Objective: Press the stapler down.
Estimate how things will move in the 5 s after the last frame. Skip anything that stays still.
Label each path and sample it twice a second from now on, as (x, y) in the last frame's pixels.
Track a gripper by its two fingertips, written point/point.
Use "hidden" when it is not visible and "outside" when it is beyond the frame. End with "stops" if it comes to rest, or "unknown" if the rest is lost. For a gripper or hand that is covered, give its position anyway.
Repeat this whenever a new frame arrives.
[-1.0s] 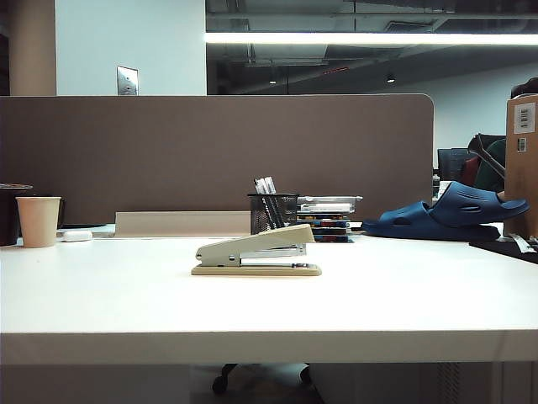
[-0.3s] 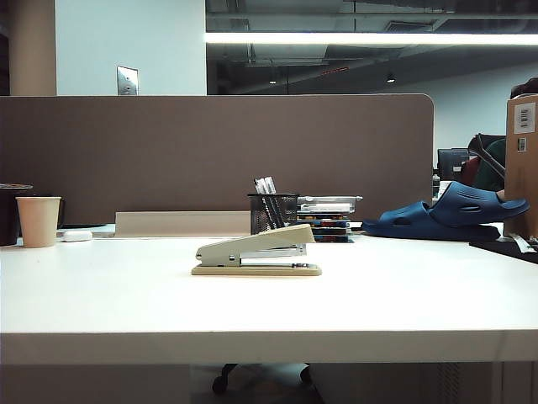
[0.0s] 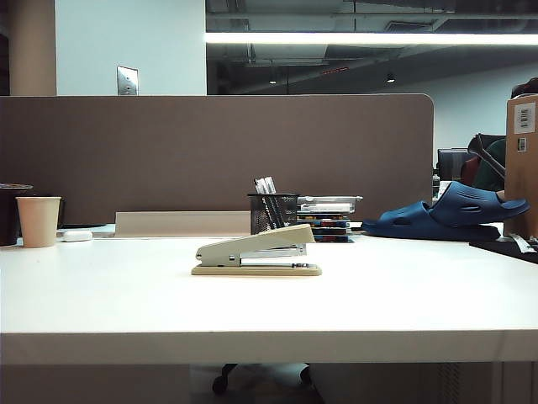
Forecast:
robot's right gripper: outside outside outside outside (396, 60)/(396, 60) (320, 158)/(320, 158) (291, 208)/(291, 208) (292, 228)/(292, 228) (293, 233)/(293, 233) (296, 240)/(296, 240) (296, 242)/(296, 242)

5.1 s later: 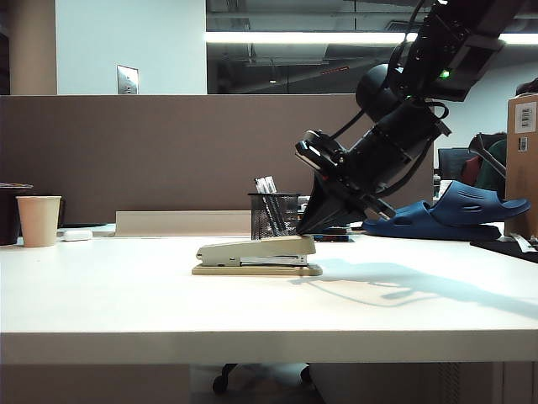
robot's right gripper: (296, 243)/(296, 243) (297, 240)/(297, 240) (300, 206)/(300, 206) (310, 114)/(310, 114) (371, 31)/(371, 31) outside outside outside outside outside outside

